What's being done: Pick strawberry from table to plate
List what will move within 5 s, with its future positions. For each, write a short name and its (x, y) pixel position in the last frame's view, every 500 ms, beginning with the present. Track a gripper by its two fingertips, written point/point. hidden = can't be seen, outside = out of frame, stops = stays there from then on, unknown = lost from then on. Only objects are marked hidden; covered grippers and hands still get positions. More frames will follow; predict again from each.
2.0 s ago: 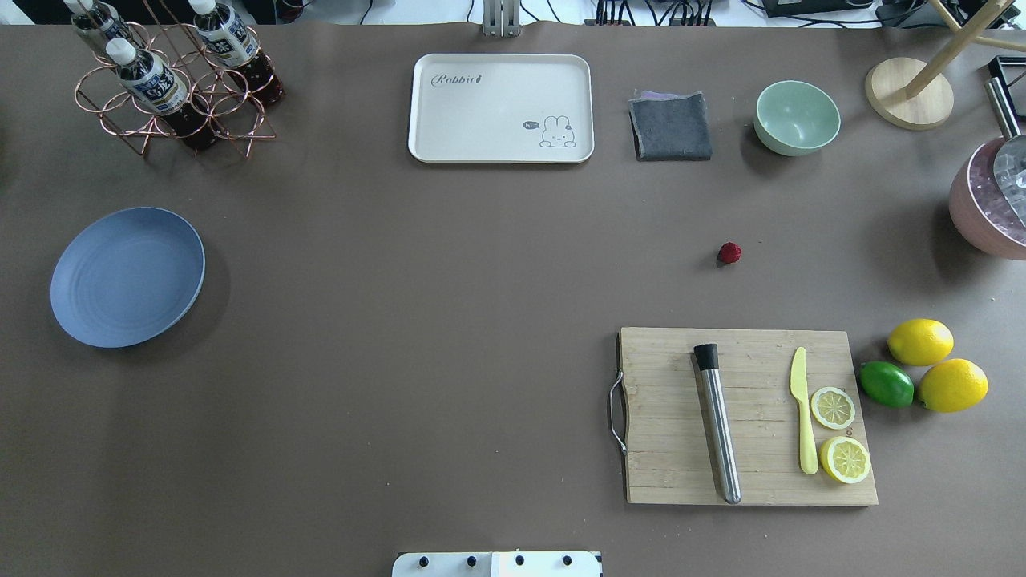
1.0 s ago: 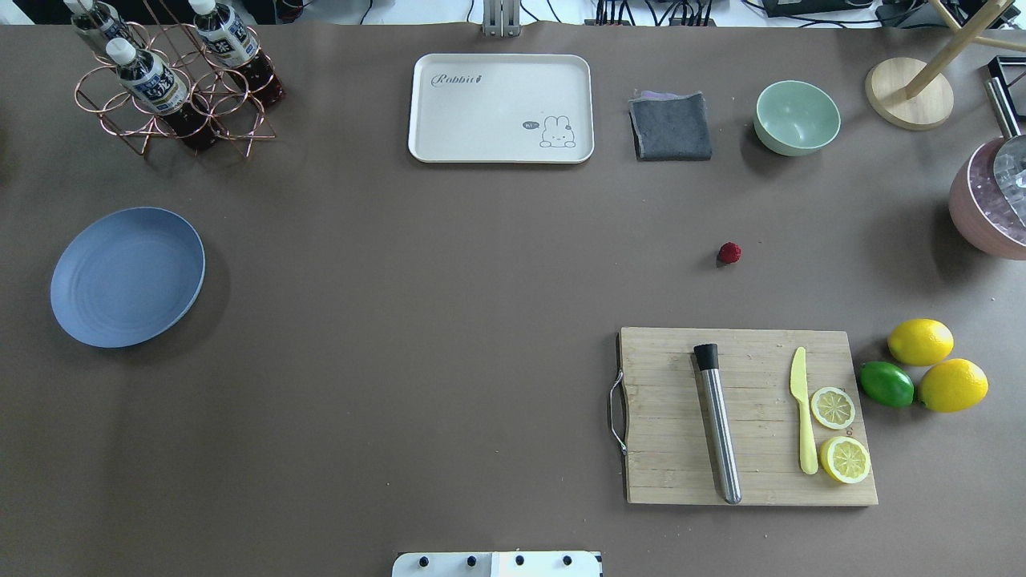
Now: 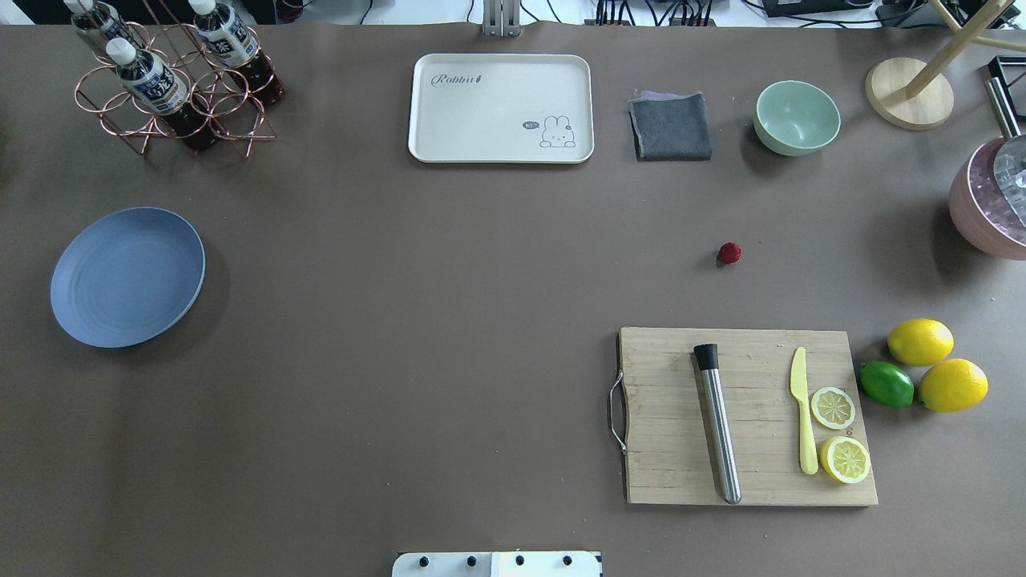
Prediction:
blue plate: (128, 277) (128, 277) (128, 277) (128, 277) (128, 277) (133, 277) (149, 261) (165, 248) (206, 227) (311, 235) (416, 243)
robot's left gripper: outside outside outside outside/(28, 208) (47, 240)/(91, 245) (67, 249)/(89, 251) (81, 249)/(82, 249) (94, 237)/(95, 237) (133, 218)/(135, 218) (258, 233)/(259, 233) (360, 243)/(362, 243)
robot's right gripper: outside outside (1020, 163)/outside (994, 168)/outside (995, 171)/outside (995, 170)/outside (996, 171)/outside (996, 171)/outside (996, 170)/outside (971, 162)/outside (880, 171)/(941, 171)

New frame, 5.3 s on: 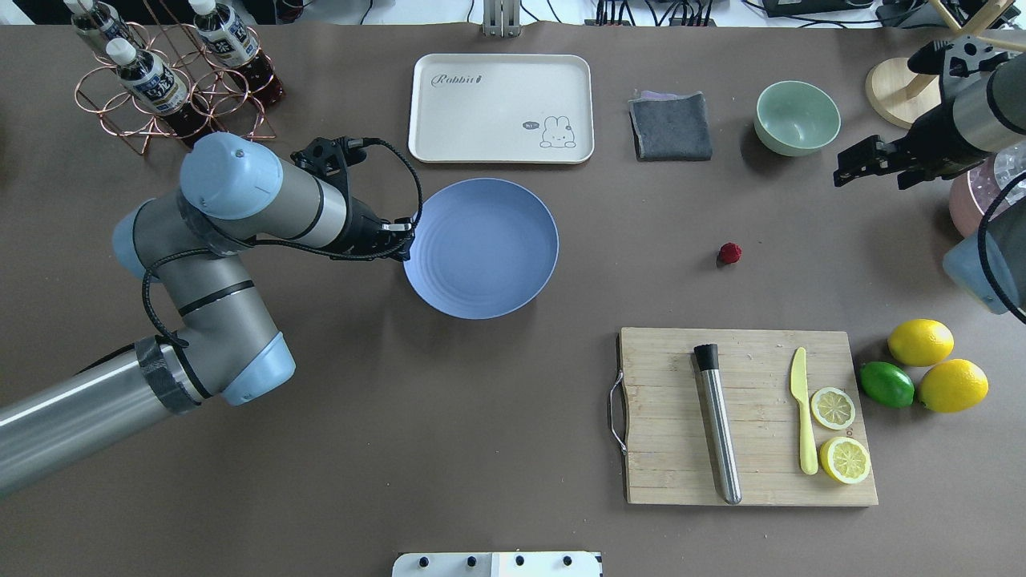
blue plate: (481, 248) (486, 257) (490, 266) stops
red strawberry: (729, 253) (729, 253) (729, 253) (729, 253) (729, 253) (729, 253) (729, 253) (729, 253) (728, 255) (712, 247) (649, 242)
robot's left gripper: (403, 256)/(405, 255) (418, 272)/(419, 271) (418, 275)/(421, 275) (391, 268)/(428, 262) (324, 232)/(378, 224) (310, 228)/(364, 220) (308, 228)/(361, 220) (307, 227)/(361, 220) (258, 206)/(312, 200) (33, 136)/(91, 133) outside
robot's right gripper: (838, 179)/(899, 181) (819, 186)/(879, 188) (815, 190)/(875, 191) (779, 200)/(839, 202) (736, 223)/(792, 227) (721, 245)/(771, 247) (710, 245)/(753, 245) (711, 249)/(750, 249) (716, 254)/(738, 254) (700, 248)/(719, 248) (636, 243)/(656, 244)

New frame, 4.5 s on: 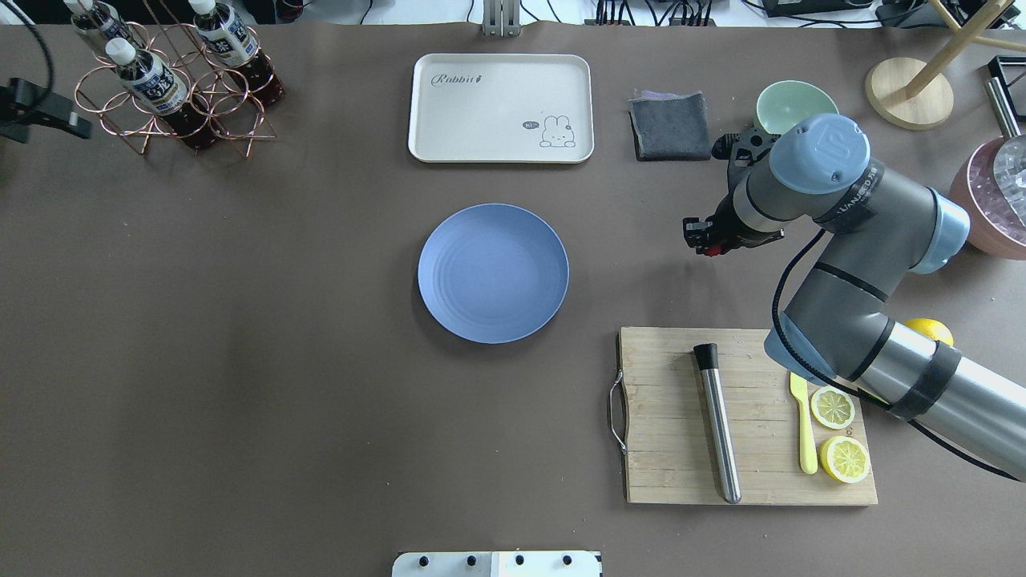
red strawberry: (713, 247) (650, 242) (554, 268) hidden hidden hidden (499, 274) stops
robot's left gripper: (38, 137)/(96, 134) outside outside outside outside outside outside outside outside stops
robot's right gripper: (700, 248)/(720, 248) (638, 242)/(658, 243) (541, 268)/(562, 270) (488, 274)/(508, 277) (493, 271)/(512, 273) (489, 274)/(508, 276) (469, 266)/(513, 270) (479, 223)/(538, 229) (641, 136)/(706, 137) (863, 124)/(932, 117) outside

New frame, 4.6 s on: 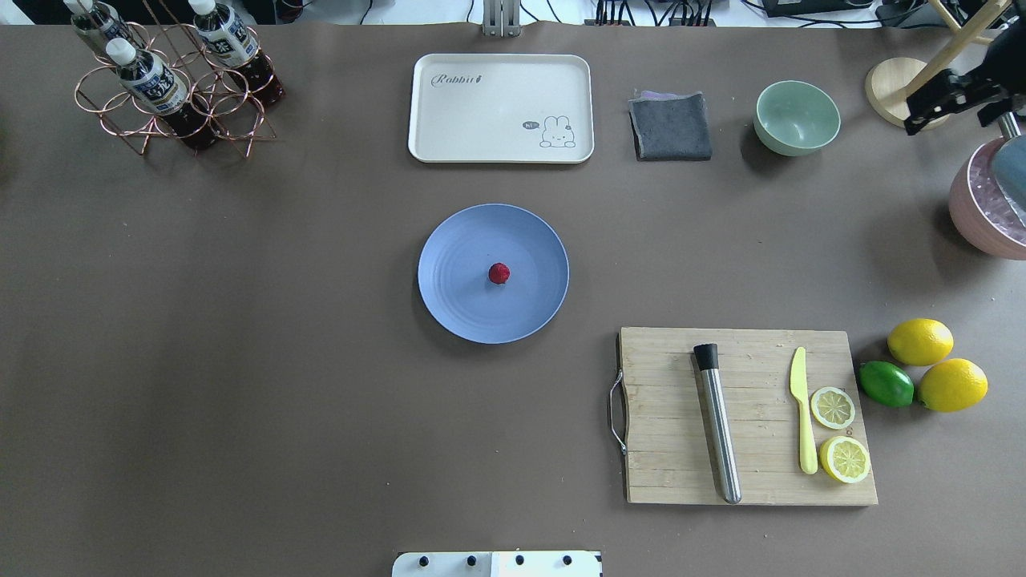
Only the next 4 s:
robot's right gripper: (915, 128)/(985, 119) outside outside outside outside outside stops

